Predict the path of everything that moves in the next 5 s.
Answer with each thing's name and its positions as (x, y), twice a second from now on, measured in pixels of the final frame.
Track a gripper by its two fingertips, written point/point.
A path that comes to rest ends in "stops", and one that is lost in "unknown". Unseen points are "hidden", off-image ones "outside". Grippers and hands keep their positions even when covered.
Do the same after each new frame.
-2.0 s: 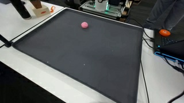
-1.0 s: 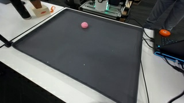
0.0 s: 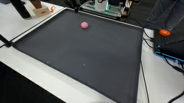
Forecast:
gripper: (74, 9)/(77, 12) (76, 14)/(76, 19) (76, 18)/(76, 23) (74, 20)/(75, 25) (72, 23)/(77, 28) (74, 27)/(82, 31) (81, 30)/(91, 31) (86, 32)/(96, 30) (87, 31)/(96, 27) (88, 28)/(96, 23) (89, 26)/(97, 21)

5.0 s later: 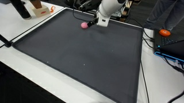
gripper: (89, 26)/(97, 21) (89, 27)/(96, 21) (85, 26)/(94, 23) (81, 24)/(92, 22) (77, 18)/(88, 18) (75, 9)/(88, 11) (76, 11)/(88, 12) (79, 16)/(90, 17) (81, 21)/(90, 23) (81, 24)/(90, 26) (82, 25)/(88, 27)

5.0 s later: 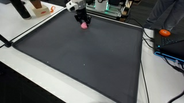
pink dough lump: (84, 26) (84, 26) (84, 26) (84, 25) (83, 24) (82, 22) (83, 21) (82, 21) (84, 29) stops
gripper: (82, 25)/(88, 27) (84, 26)/(85, 26) (84, 26)/(85, 26) (84, 26)/(85, 26) (83, 26)/(88, 26) (81, 23)/(90, 25) (83, 22)/(93, 23) (81, 21)/(92, 23) (82, 21)/(93, 23) (84, 21)/(94, 23) (79, 20)/(87, 22)

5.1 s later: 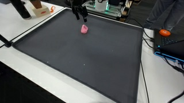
gripper: (79, 20)/(86, 22) (79, 17)/(81, 19) (80, 19)/(79, 22) (80, 22)/(78, 25) (80, 23)/(77, 28) (78, 26)/(77, 30) (78, 26)/(81, 32) (77, 27)/(84, 32) (80, 31)/(90, 34) (85, 33)/(96, 34) (87, 33)/(97, 31)

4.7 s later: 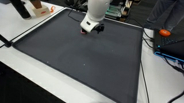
gripper: (86, 33)/(97, 33) (87, 33)/(96, 30) (87, 32)/(95, 27) (87, 29)/(96, 25) (85, 23)/(96, 21) (83, 17)/(96, 17) (83, 18)/(96, 18) (80, 21)/(91, 24) (81, 22)/(88, 27) (82, 23)/(87, 29) (83, 25)/(86, 31)

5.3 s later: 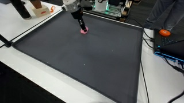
gripper: (84, 27)/(86, 31) (85, 29)/(85, 30) (85, 29)/(85, 30) (85, 29)/(85, 30) (85, 25)/(86, 30) (83, 19)/(84, 25) (77, 17)/(76, 22) (76, 20)/(74, 25) (75, 23)/(75, 29) (73, 25)/(75, 30) (71, 28)/(77, 32)

